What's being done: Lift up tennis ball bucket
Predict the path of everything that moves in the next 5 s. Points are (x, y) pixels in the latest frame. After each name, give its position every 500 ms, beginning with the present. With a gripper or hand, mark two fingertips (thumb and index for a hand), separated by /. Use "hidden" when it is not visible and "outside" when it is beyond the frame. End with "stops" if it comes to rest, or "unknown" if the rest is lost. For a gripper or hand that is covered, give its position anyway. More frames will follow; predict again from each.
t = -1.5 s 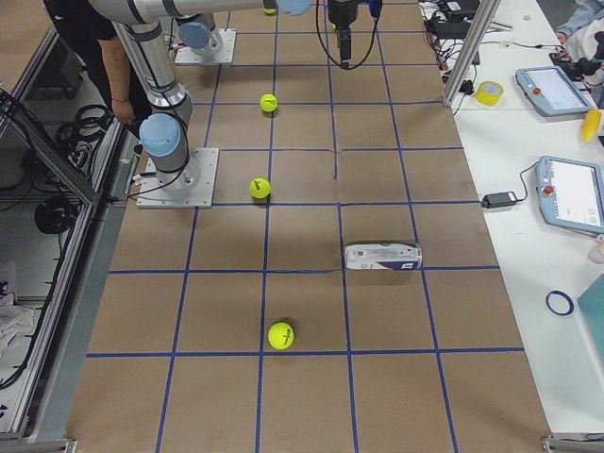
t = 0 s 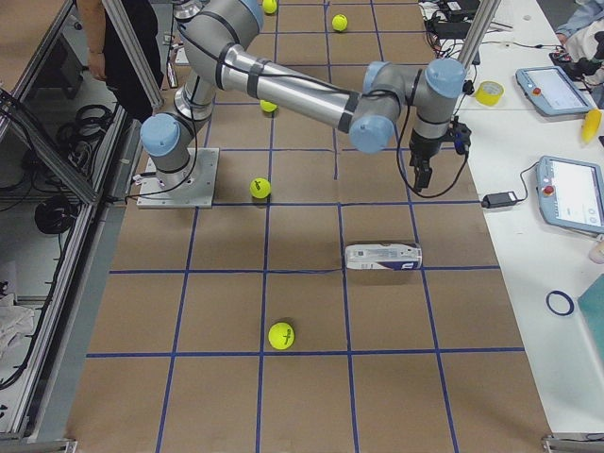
clear tennis ball can with white label: (382, 257) (382, 257) (382, 257) (383, 256) (385, 254) (388, 251) (389, 184) (377, 145) (363, 111) (353, 90) (349, 92)
human hand on the left: (105, 76)/(100, 81) (102, 96)/(97, 101) (100, 116)/(94, 121) (99, 128)/(92, 134) (101, 116)/(95, 121) (104, 103)/(98, 109) (106, 93)/(102, 99) (109, 104)/(104, 111) (112, 119)/(106, 126) (112, 128)/(105, 135) (108, 128)/(102, 134)
robot's right gripper: (414, 170)/(417, 194) (419, 225)/(422, 250) (412, 239)/(417, 264) (409, 246)/(413, 271) (411, 243)/(416, 266) (417, 235)/(423, 257) (417, 165)/(427, 184) (387, 116)/(401, 131) (366, 89)/(383, 98) (342, 68)/(361, 69) (331, 75)/(349, 73)

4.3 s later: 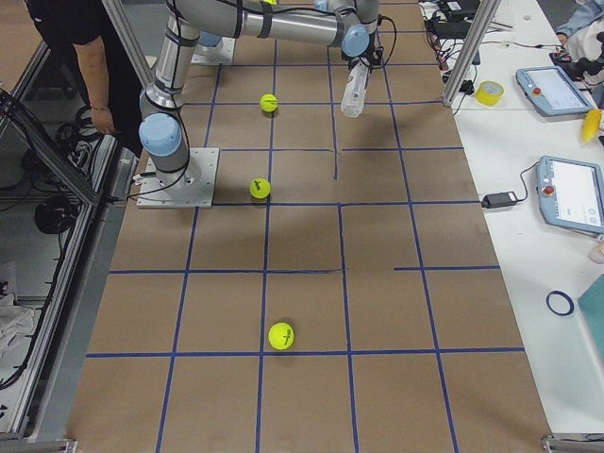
clear tennis ball can with white label: (355, 90) (350, 92) (346, 94) (342, 95) stops
human hand on the left: (113, 128)/(107, 135) (109, 128)/(103, 134) (105, 128)/(99, 134) (102, 127)/(97, 133) (104, 127)/(98, 133) (105, 127)/(99, 133) (105, 127)/(99, 133) (109, 126)/(102, 132) (116, 123)/(110, 129) (122, 119)/(117, 127) (123, 116)/(118, 124)
robot's left gripper: outside outside outside outside outside outside (338, 1)/(341, 5) (346, 34)/(347, 36) (343, 62)/(345, 63) (337, 79)/(340, 77) (336, 81)/(340, 80)
robot's right gripper: (352, 70)/(371, 74) (332, 71)/(350, 70) (332, 78)/(349, 76) (331, 76)/(352, 76) (341, 62)/(363, 62) (353, 43)/(377, 47) (347, 47)/(371, 56) (332, 48)/(352, 62) (331, 46)/(341, 64) stops

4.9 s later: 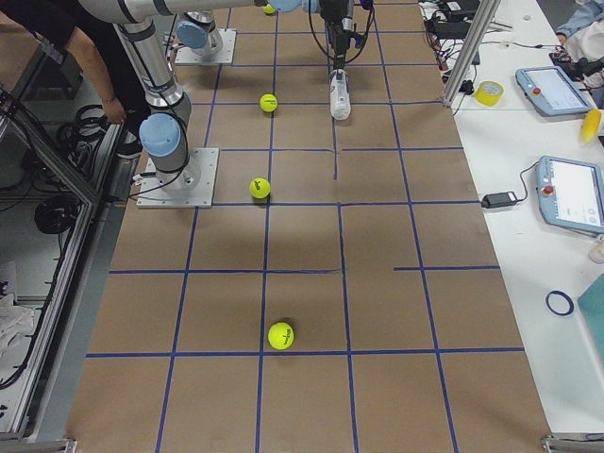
clear tennis ball can with white label: (340, 94) (344, 89) (348, 81) (355, 69) (361, 56) (364, 49) (360, 56) stops
human hand on the left: (125, 116)/(120, 124) (119, 116)/(114, 124) (104, 108)/(98, 117) (69, 84)/(63, 92) (35, 60)/(28, 68) (9, 42)/(2, 50) outside outside outside outside (12, 21)/(1, 27)
robot's left gripper: (336, 81)/(339, 79) (343, 77)/(345, 76) (356, 61)/(356, 61) (370, 31)/(370, 32) (369, 27)/(369, 28) (371, 38)/(371, 39) (367, 45)/(367, 46) (364, 45)/(366, 50) (359, 28)/(363, 39) outside/(353, 8) outside

